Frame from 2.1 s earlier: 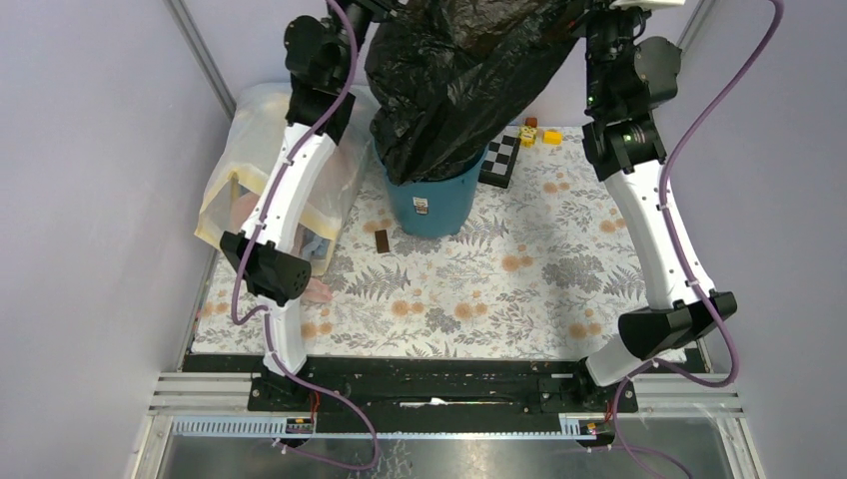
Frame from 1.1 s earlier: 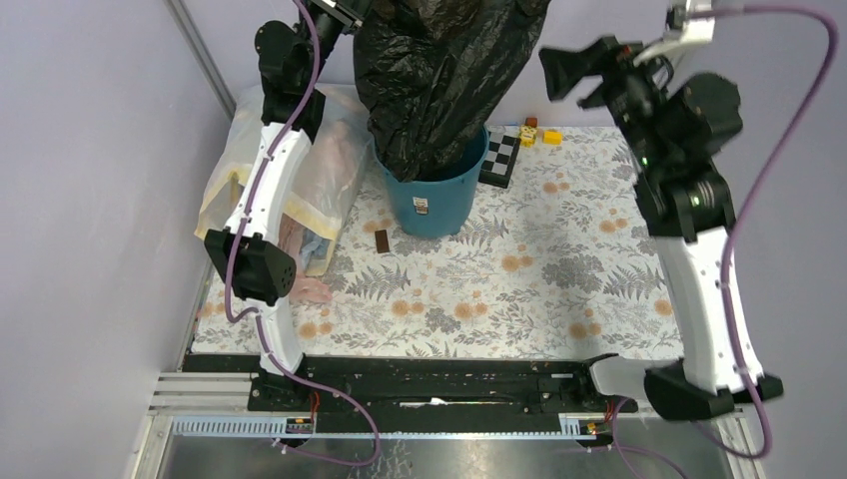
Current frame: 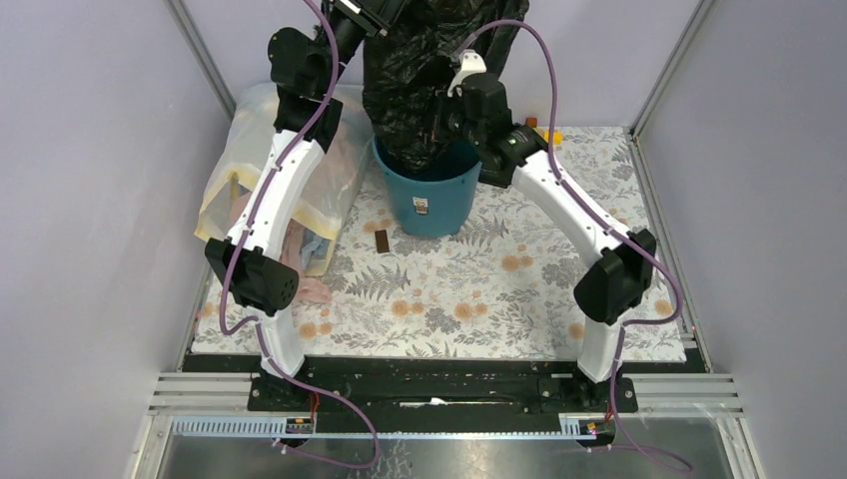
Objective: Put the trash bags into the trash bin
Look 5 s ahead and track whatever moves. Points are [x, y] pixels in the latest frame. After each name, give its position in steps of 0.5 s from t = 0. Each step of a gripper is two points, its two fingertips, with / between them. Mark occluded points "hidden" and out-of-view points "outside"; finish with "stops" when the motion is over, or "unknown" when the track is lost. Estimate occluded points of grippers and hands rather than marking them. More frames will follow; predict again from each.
black trash bag: [431, 74] [437, 84] [442, 93] [443, 104] [447, 109] [447, 111] [449, 119] [441, 145] [429, 162] stops
robot's left gripper: outside [408, 25]/[408, 25] [395, 65]/[395, 65] [375, 129]/[375, 129] [378, 158]/[378, 158] [376, 168]/[376, 168] [370, 179]/[370, 179] [356, 187]/[356, 187] [349, 208]/[349, 208] [349, 192]/[349, 192] [353, 194]/[353, 194]
robot's right gripper: [425, 121]/[425, 121] [439, 133]/[450, 131] [458, 102]/[488, 101] [455, 109]/[485, 121] [459, 105]/[489, 121] [465, 118]/[492, 132] [489, 138]/[495, 141] [496, 177]/[505, 182] [476, 198]/[501, 204] [482, 188]/[517, 180] [448, 166]/[478, 147]

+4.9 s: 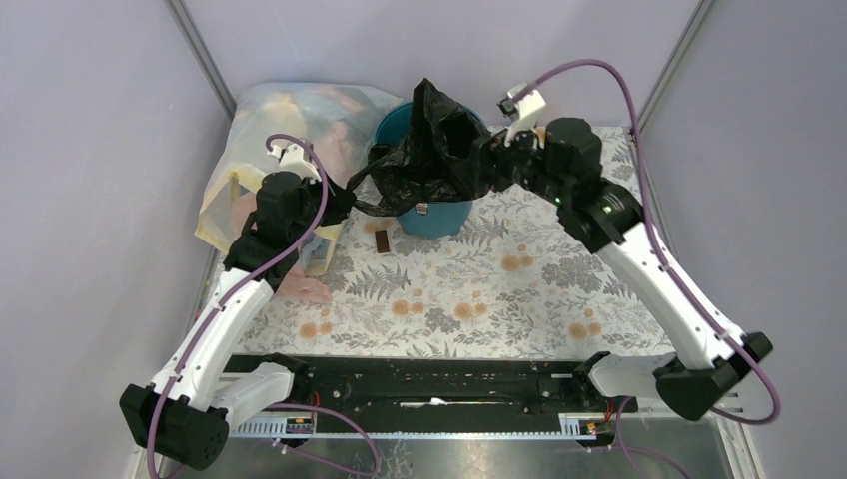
black trash bag: [426, 156] [426, 157] [431, 165] [434, 164] [436, 162] [439, 159] [439, 157] [438, 156] [434, 147] [427, 139] [427, 138]
robot's left gripper: [354, 194]/[354, 194] [347, 200]/[347, 200] [340, 208]/[340, 208] [345, 192]/[345, 192] [352, 184]/[352, 184] [341, 172]/[341, 171] [336, 155]/[336, 155] [332, 151]/[333, 150] [336, 152]/[336, 152] [342, 138]/[343, 137] [346, 132]/[346, 132]
robot's right gripper: [453, 167]/[483, 149] [450, 152]/[452, 151] [512, 166]/[513, 165] [521, 143]/[524, 144] [502, 150]/[527, 152] [488, 123]/[519, 106] [451, 121]/[474, 98] [454, 121]/[456, 118] [457, 87]/[457, 87] [460, 82]/[460, 82] [467, 81]/[467, 81]

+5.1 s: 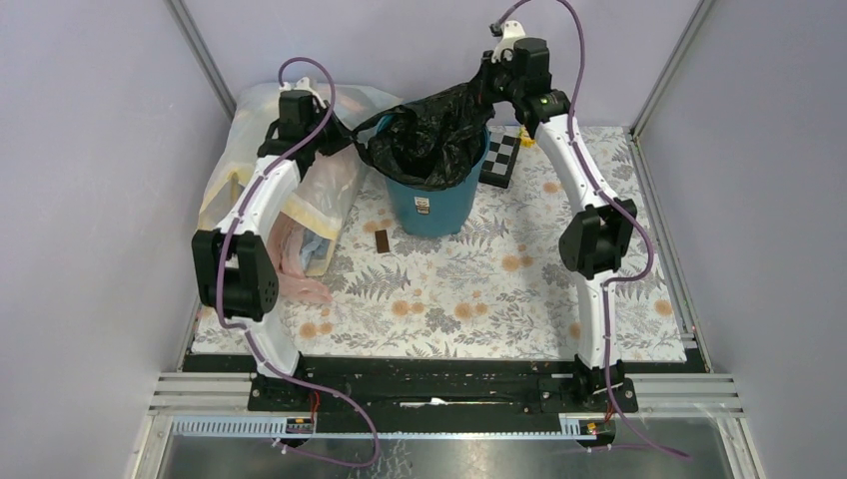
black trash bag: [427, 138] [427, 143] [433, 159] stops
robot's left gripper: [354, 136]/[354, 136] [381, 160]/[381, 160] [388, 181]/[388, 181] [386, 189]/[386, 189] [384, 192]/[384, 192] [381, 193]/[381, 193] [381, 193]/[381, 193] [378, 193]/[378, 193] [377, 199]/[377, 199] stops
robot's right gripper: [470, 86]/[470, 86] [478, 117]/[478, 117] [484, 142]/[486, 142] [509, 117]/[530, 119] [505, 154]/[520, 157] [489, 139]/[504, 152] [483, 135]/[490, 147] [500, 148]/[502, 151] [504, 186]/[506, 187] [505, 155]/[519, 166] [493, 124]/[510, 140]

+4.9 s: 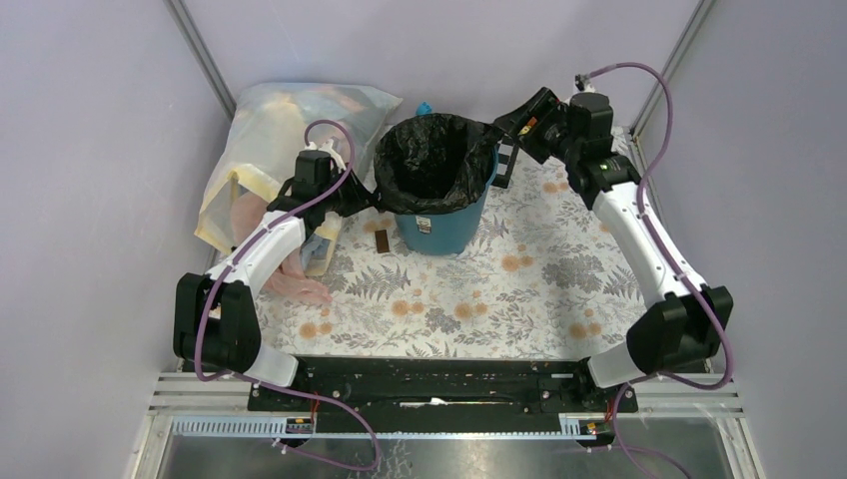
robot's left gripper: [377, 200]/[377, 200] [377, 200]/[377, 200] [377, 199]/[377, 199] [384, 204]/[384, 204] [374, 205]/[374, 205] [370, 210]/[371, 210] [357, 208]/[366, 202] [361, 212]/[371, 205] [372, 215]/[379, 210] [388, 214]/[388, 214] [390, 215]/[390, 215]
robot's right gripper: [496, 122]/[514, 138] [497, 138]/[497, 138] [510, 175]/[510, 175] [500, 194]/[500, 194] [496, 205]/[496, 205] [500, 199]/[513, 204] [517, 144]/[517, 144] [438, 173]/[438, 173] [442, 196]/[442, 196] [448, 222]/[448, 222] [446, 233]/[446, 233]

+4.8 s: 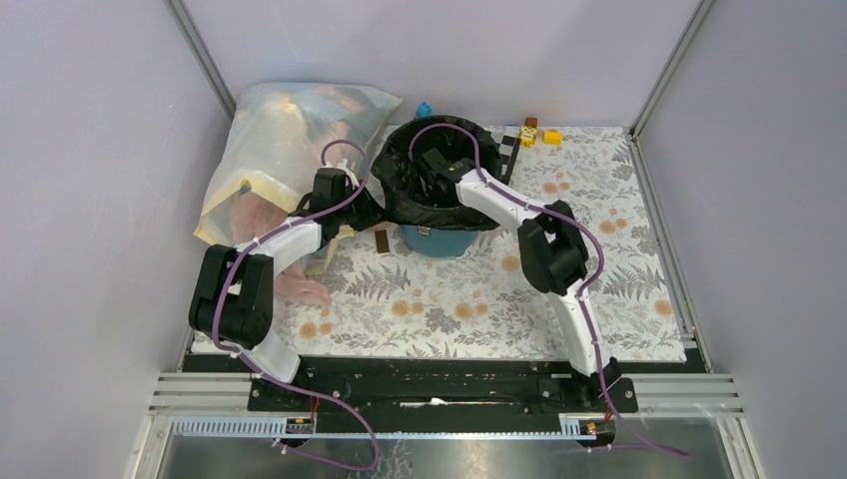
robot's left gripper: [390, 215]/[390, 215] [387, 213]/[387, 213] [378, 209]/[380, 208] [354, 201]/[364, 196] [317, 212]/[344, 201] [307, 228]/[339, 214] [319, 247]/[350, 235] [329, 237]/[360, 228] [330, 230]/[360, 221] [336, 218]/[367, 213] [339, 196]/[374, 195]
robot's right gripper: [447, 233]/[447, 233] [446, 232]/[446, 232] [438, 185]/[443, 183] [459, 147]/[497, 137] [490, 173]/[534, 168] [489, 155]/[529, 160] [541, 191]/[583, 201] [531, 207]/[572, 211] [555, 218]/[593, 225] [557, 241]/[592, 247] [561, 233]/[597, 240]

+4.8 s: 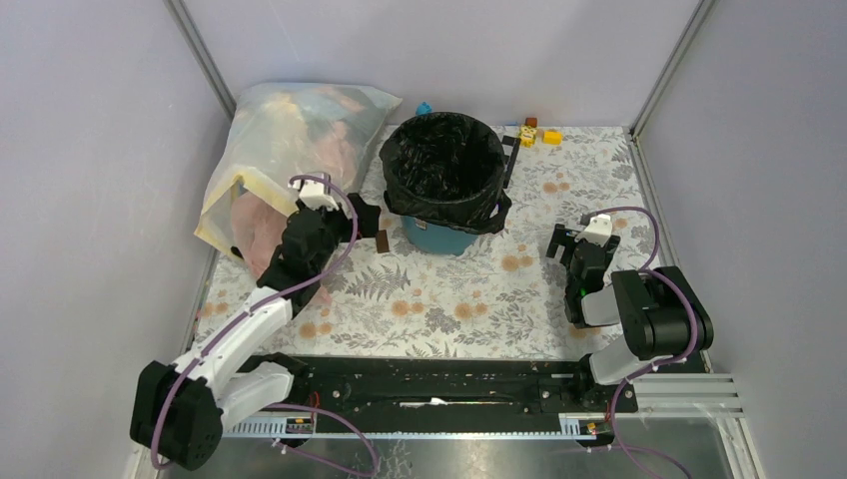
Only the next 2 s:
robot's left gripper: [343, 209]/[377, 206] [334, 211]/[368, 209] [300, 235]/[335, 232] [296, 230]/[329, 227] [300, 228]/[334, 228]

